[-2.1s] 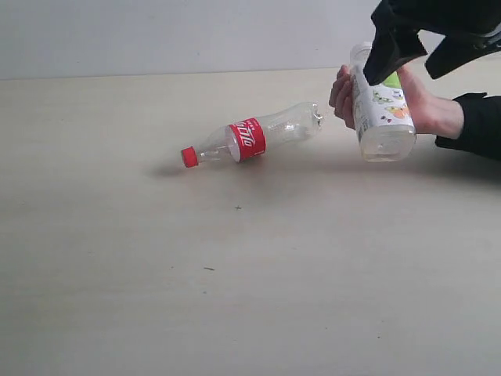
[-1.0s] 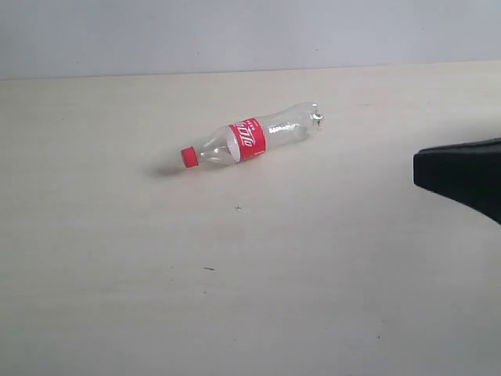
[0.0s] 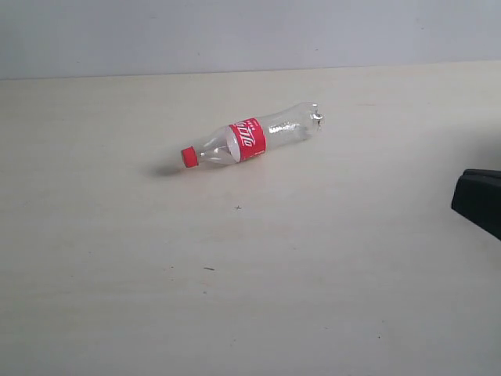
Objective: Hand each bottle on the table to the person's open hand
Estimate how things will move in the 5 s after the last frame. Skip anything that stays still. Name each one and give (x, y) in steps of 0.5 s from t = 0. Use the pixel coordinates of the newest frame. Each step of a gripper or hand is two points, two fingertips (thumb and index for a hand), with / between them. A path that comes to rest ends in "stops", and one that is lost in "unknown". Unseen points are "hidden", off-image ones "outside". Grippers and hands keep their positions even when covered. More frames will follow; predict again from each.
person's hand: outside outside outside (373, 23)/(321, 52) (366, 35)/(314, 68) (357, 50)/(305, 87) (356, 62)/(303, 96) (354, 61)/(309, 94) (351, 66)/(311, 91) stops
robot's right gripper: (450, 190)/(450, 190) (442, 198)/(443, 197) (445, 191)/(445, 191) (444, 147)/(445, 147) (403, 101)/(403, 101) (388, 6)/(388, 6) (339, 67)/(339, 66) (287, 96)/(287, 96) (263, 121)/(263, 121) (251, 142)/(241, 100) (248, 141)/(242, 96)

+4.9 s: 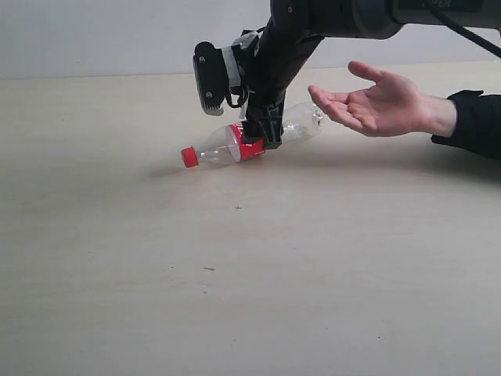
robot's left gripper: outside outside outside outside outside outside outside (135, 53)/(136, 53) (247, 53)/(269, 106) (228, 66)/(249, 120) (241, 51)/(265, 104)
robot's right gripper: (248, 143)/(239, 96) (288, 101)/(288, 101) (414, 78)/(414, 77) outside outside outside outside outside stops

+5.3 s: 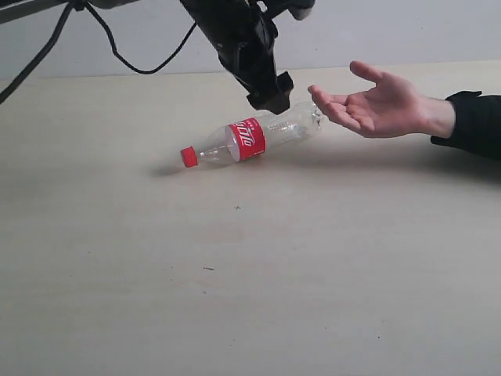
clear cola bottle with red cap and label: (255, 136) (255, 136) (268, 150) (268, 150) (261, 129) (251, 103) (253, 80) (302, 72) (338, 76) (354, 86) (362, 100)
person's hand: (353, 64)/(311, 89) (353, 65)/(311, 89) (352, 67)/(310, 90) (353, 67)/(310, 90) (354, 65)/(310, 90) (354, 64)/(311, 90) (356, 61)/(311, 90) (361, 55)/(313, 95) (367, 54)/(314, 92) (373, 52)/(320, 95) (375, 45)/(329, 98)
robot's left gripper: (254, 65)/(281, 111) (238, 104)/(261, 141) (239, 123)/(263, 157) (239, 137)/(262, 172) (240, 143)/(258, 169) (240, 144)/(254, 166) (217, 75)/(239, 98) (267, 80)/(304, 93) (304, 106)/(350, 101) (344, 114)/(388, 102) (346, 129)/(387, 117)

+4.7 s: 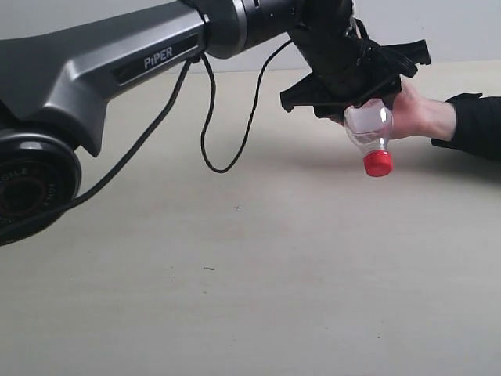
clear cola bottle with red cap and label: (361, 96) (363, 103) (365, 104) (418, 63) hidden hidden hidden hidden hidden hidden hidden
person's hand: (376, 51)/(326, 98) (375, 41)/(331, 97) (375, 41)/(331, 96) (404, 18)/(363, 59) outside outside outside outside outside outside outside
robot's left gripper: (346, 121)/(388, 109) (346, 132)/(386, 121) (339, 125)/(400, 115) (320, 43)/(392, 47) (314, 50)/(349, 63) outside (158, 50)/(159, 50) outside outside outside outside

